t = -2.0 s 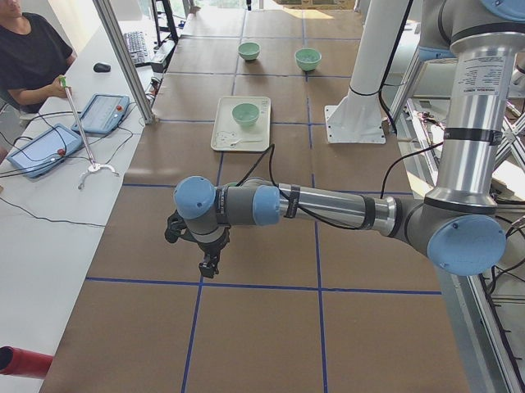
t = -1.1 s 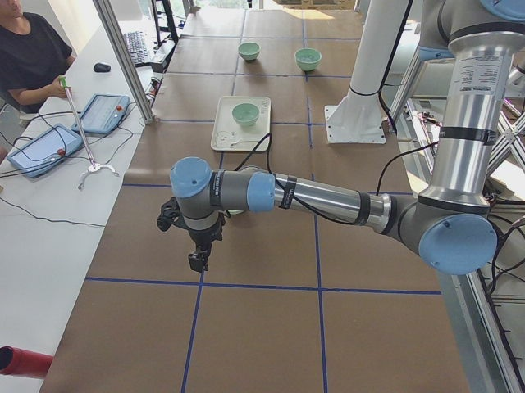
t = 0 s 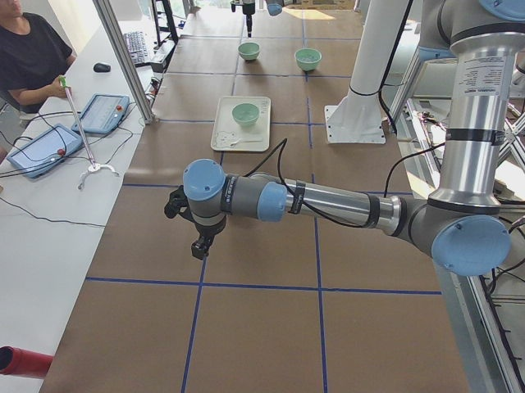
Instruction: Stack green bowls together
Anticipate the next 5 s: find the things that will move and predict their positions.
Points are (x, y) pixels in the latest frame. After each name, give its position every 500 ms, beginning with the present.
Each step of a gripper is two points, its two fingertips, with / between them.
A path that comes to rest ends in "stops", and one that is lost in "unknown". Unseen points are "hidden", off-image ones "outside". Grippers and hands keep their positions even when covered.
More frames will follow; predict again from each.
green bowl: (249, 52) (249, 52) (250, 52) (250, 59) (249, 74) (249, 88) (247, 96) (245, 103) (244, 107) stops
robot's left gripper: (205, 251)/(221, 226) (204, 247)/(221, 222) (203, 241)/(220, 216) stops
robot's right gripper: (249, 43)/(249, 36) (250, 51)/(250, 45) (251, 51)/(251, 50) (251, 48)/(251, 48) (254, 65)/(254, 65) (250, 85)/(250, 85) (246, 98)/(246, 98) (247, 104)/(247, 103) stops

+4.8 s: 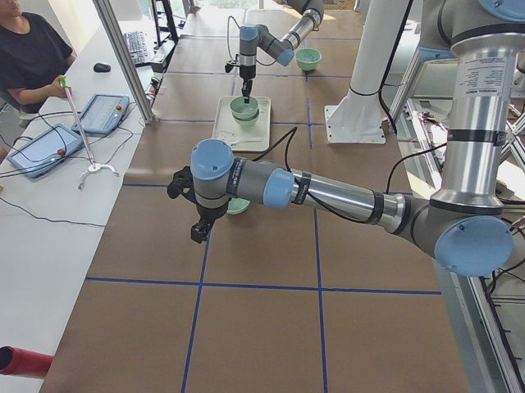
green bowl: (235, 201) (235, 201) (235, 201) (235, 201) (235, 200) (233, 170) (232, 141) (237, 118) (244, 108) stops
robot's left gripper: (204, 238)/(221, 213) (204, 238)/(221, 214) (213, 228)/(226, 206) (225, 225)/(233, 205) (232, 221)/(236, 204) (232, 215)/(234, 209) (228, 174)/(228, 173) (242, 119)/(242, 118) stops
robot's right gripper: (246, 105)/(246, 104) (243, 105)/(247, 100) (235, 81)/(240, 76) (231, 65)/(236, 60) (231, 64)/(236, 59) (232, 64)/(236, 59) (231, 62)/(236, 57) (233, 56)/(237, 52) stops

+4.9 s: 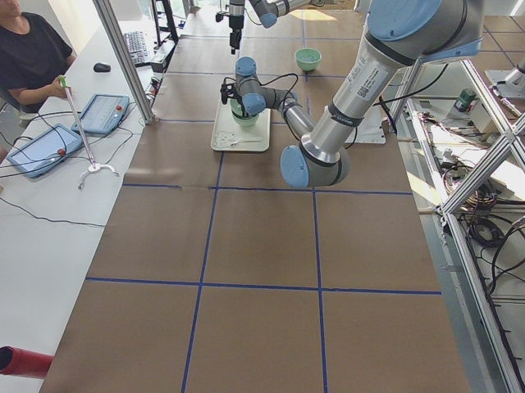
robot's left gripper: (245, 116)/(245, 116) (245, 118)/(245, 117) (245, 120)/(245, 112) (236, 127)/(240, 111) (214, 163)/(225, 147) (183, 230)/(202, 210) (204, 263)/(216, 236) (209, 265)/(220, 238) (210, 264)/(221, 237) (213, 267)/(223, 240) (216, 274)/(226, 246)
robot's right gripper: (233, 56)/(237, 52) (233, 56)/(237, 52) (233, 56)/(237, 52) (233, 54)/(237, 50) (237, 37)/(238, 31) (241, 15)/(239, 8) (245, 11)/(243, 5) stops

